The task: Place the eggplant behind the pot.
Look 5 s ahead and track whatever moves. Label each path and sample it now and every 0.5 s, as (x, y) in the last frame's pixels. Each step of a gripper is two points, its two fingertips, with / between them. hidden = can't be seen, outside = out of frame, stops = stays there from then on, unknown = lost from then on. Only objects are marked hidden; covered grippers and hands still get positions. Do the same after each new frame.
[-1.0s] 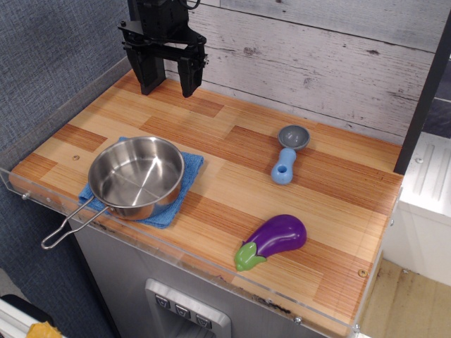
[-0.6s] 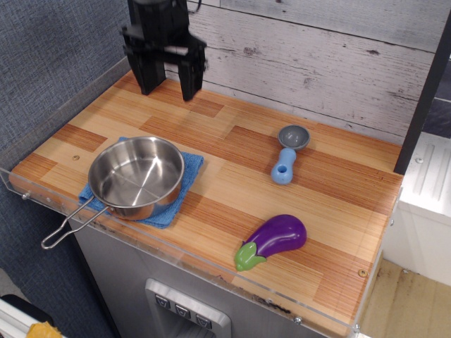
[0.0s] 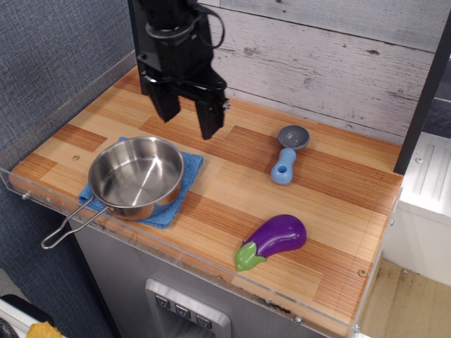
purple toy eggplant: (273, 240) (273, 240) (273, 240) (273, 240) (273, 240) (276, 242) (277, 244) (245, 184) (212, 124) (191, 93) (171, 104)
black robot gripper: (168, 119)/(209, 137) (212, 177)/(251, 208) (249, 223)/(283, 268) (256, 231)/(287, 274) (256, 216)/(287, 259) (273, 224)/(299, 259) (276, 226)/(301, 258) (240, 170)/(268, 192) (204, 115)/(235, 125) (180, 87)/(211, 94) (159, 96)/(190, 104)

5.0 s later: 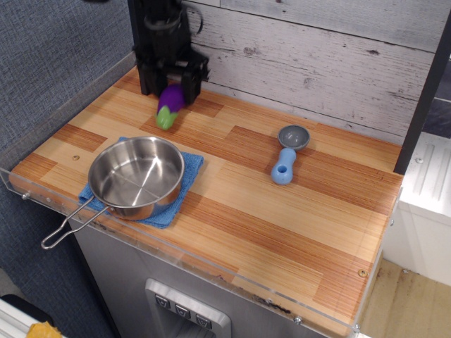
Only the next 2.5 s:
purple toy eggplant: (171, 104) (166, 110) (169, 112) (176, 116) stops
black robot gripper: (159, 96)/(190, 104) (154, 104)/(186, 111) (162, 96)/(198, 104) (183, 75)/(222, 84) (180, 102)/(225, 116) (159, 127)/(209, 141)

